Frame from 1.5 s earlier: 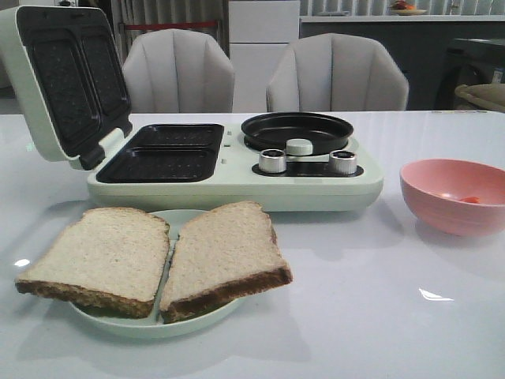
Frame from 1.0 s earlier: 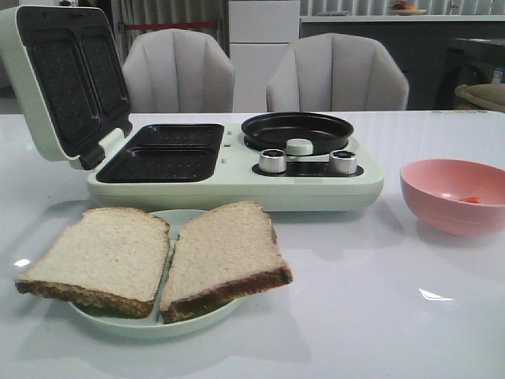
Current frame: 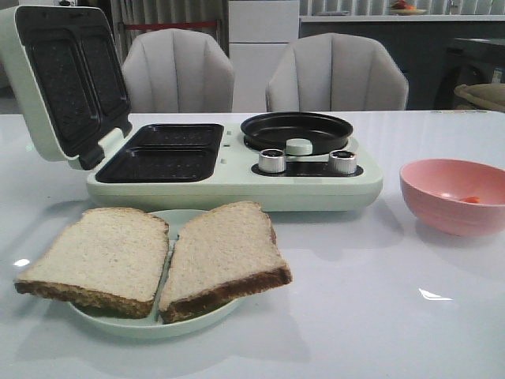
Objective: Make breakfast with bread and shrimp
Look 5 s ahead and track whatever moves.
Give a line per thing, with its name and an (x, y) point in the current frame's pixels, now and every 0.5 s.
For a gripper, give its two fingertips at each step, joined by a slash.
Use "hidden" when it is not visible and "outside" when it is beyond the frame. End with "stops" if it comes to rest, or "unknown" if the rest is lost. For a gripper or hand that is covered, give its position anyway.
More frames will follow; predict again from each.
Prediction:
robot's left gripper: outside outside outside outside outside outside outside (15, 245)/(4, 321) (35, 249)/(14, 323) (49, 242)/(21, 310) (78, 232)/(51, 295)

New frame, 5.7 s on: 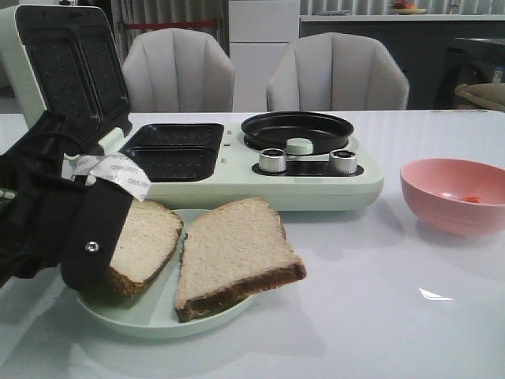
bread slice: (115, 244) (129, 177) (143, 110) (152, 57) (168, 59) (187, 93) (180, 109) (175, 118) (173, 123) (174, 126) (173, 128)
robot's left gripper: (54, 238)/(46, 255) (58, 186)/(53, 204) (61, 94)/(60, 112) (90, 7)/(93, 24) (135, 40)/(137, 53) (162, 69)/(163, 80) (149, 97)/(151, 107) (151, 113)/(152, 123) (140, 114)/(142, 124) (142, 108)/(146, 132) (139, 103)/(154, 139)

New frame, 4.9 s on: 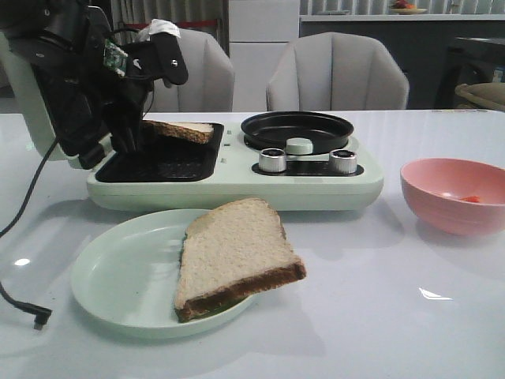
bread slice: (173, 132) (174, 115) (168, 137) stops
robot's left gripper: (141, 106)/(154, 143) (119, 73)/(144, 108) (111, 74)/(143, 103) outside/(137, 5) outside outside stops

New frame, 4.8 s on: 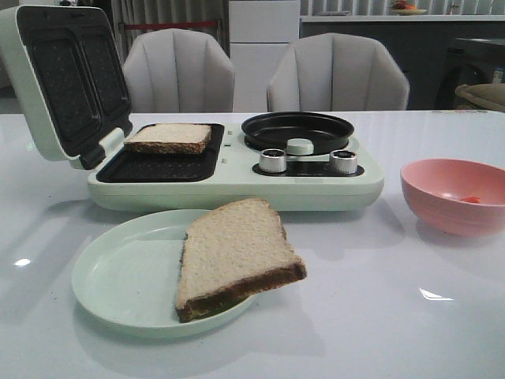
bread slice: (236, 258) (236, 258) (236, 258) (236, 258) (236, 258) (236, 258) (231, 260) (213, 232) (190, 184) (166, 137) (148, 132)
robot's right gripper: outside outside outside (345, 136)/(397, 160) (277, 198)/(319, 223) (253, 197)/(289, 222) (239, 210)/(270, 233) (242, 198)/(259, 211) (226, 98)/(243, 113) (193, 63)/(209, 78) (164, 92)/(181, 104)

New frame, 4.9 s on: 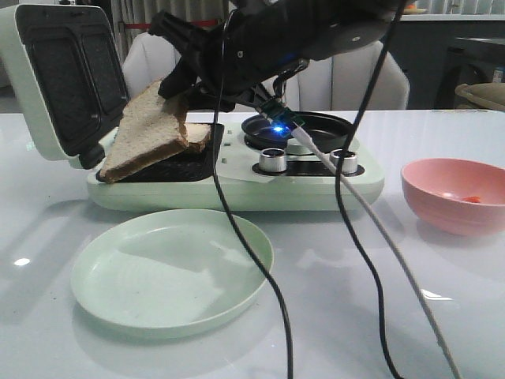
bread slice: (148, 132) (151, 136) (155, 151) stops
robot's right gripper: (164, 90)/(181, 102) (172, 100)/(188, 110) (166, 110)/(200, 121) (188, 53)/(226, 56) outside outside outside outside outside stops

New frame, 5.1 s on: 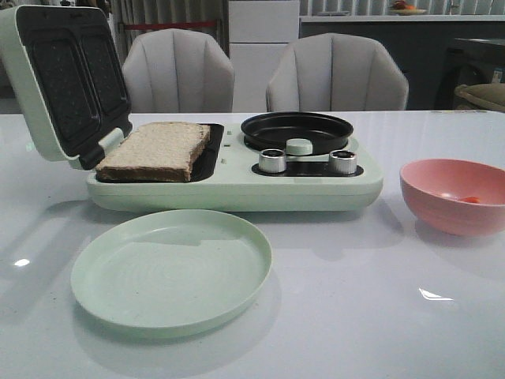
mint green sandwich maker lid: (65, 84) (65, 84) (65, 84) (65, 84) (65, 84) (65, 84) (65, 84) (71, 83) (109, 86) (129, 102) (148, 118)
robot's left gripper: outside outside outside outside outside outside (1, 46)/(17, 11) (19, 37)/(30, 9) (93, 25)/(102, 3) (185, 70)/(199, 57) (189, 68)/(204, 60)

